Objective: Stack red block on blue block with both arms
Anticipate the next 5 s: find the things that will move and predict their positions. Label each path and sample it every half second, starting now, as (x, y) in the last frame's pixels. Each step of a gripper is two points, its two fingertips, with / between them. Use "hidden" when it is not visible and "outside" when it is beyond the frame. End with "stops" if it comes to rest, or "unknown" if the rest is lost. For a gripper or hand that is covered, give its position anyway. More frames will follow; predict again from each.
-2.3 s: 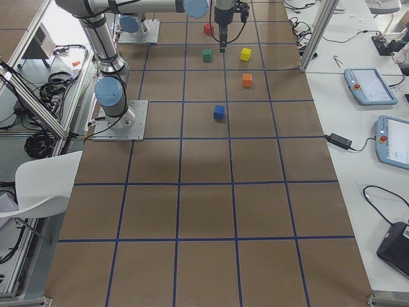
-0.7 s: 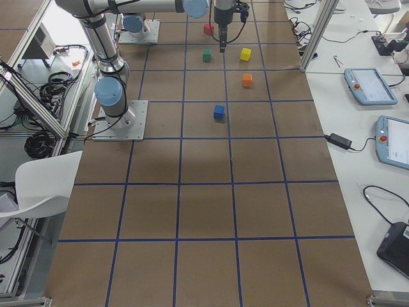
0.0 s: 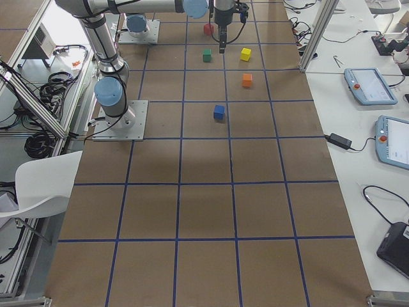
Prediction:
red block: (208, 29) (208, 29) (208, 29) (208, 29) (211, 27) (216, 24) (222, 28) (223, 37) (218, 53) (213, 69) (211, 74)
robot's left gripper: (205, 9)/(209, 17) (202, 16)/(206, 24) (202, 19)/(206, 27) (204, 21)/(208, 29) (206, 23)/(209, 28) (215, 14)/(216, 20) (223, 16)/(223, 21) (220, 36)/(220, 41) (214, 55)/(214, 61) (211, 67)/(210, 73) (209, 64)/(208, 74)

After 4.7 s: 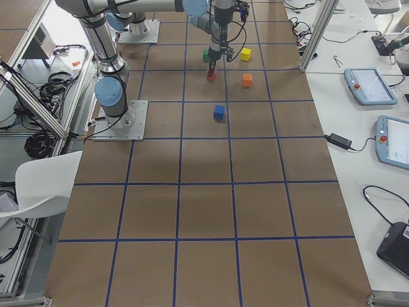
robot's left gripper: (210, 68)/(209, 74) (210, 60)/(208, 71) (218, 35)/(218, 44) (222, 1)/(222, 10) outside outside stops
robot's right gripper: (222, 39)/(222, 52) (222, 40)/(222, 53) (221, 40)/(221, 53) (216, 42)/(216, 54) (213, 47)/(213, 58) (210, 54)/(209, 65) (209, 57)/(208, 69) (208, 61)/(207, 72) (208, 68)/(206, 78) (209, 71)/(208, 77) (214, 66)/(213, 73)

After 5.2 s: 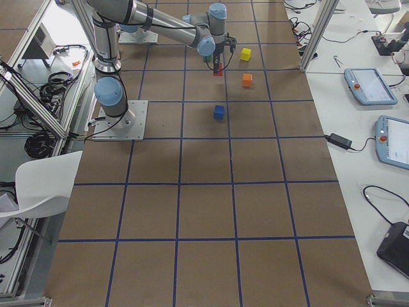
red block: (218, 70) (218, 81) (219, 91) (219, 102) (220, 103) stops
robot's right gripper: (216, 68)/(216, 74) (220, 81)/(219, 88) (218, 95)/(216, 103) (217, 99)/(215, 107) (217, 100)/(216, 108) (218, 100)/(216, 108) (218, 101)/(216, 109) (217, 102)/(216, 110) (222, 98)/(220, 110) (223, 79)/(220, 93) (222, 53)/(220, 68)

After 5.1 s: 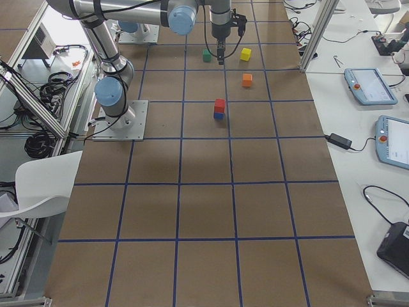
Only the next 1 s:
robot's right gripper: (222, 50)/(221, 65) (224, 45)/(224, 59) (222, 42)/(222, 56)

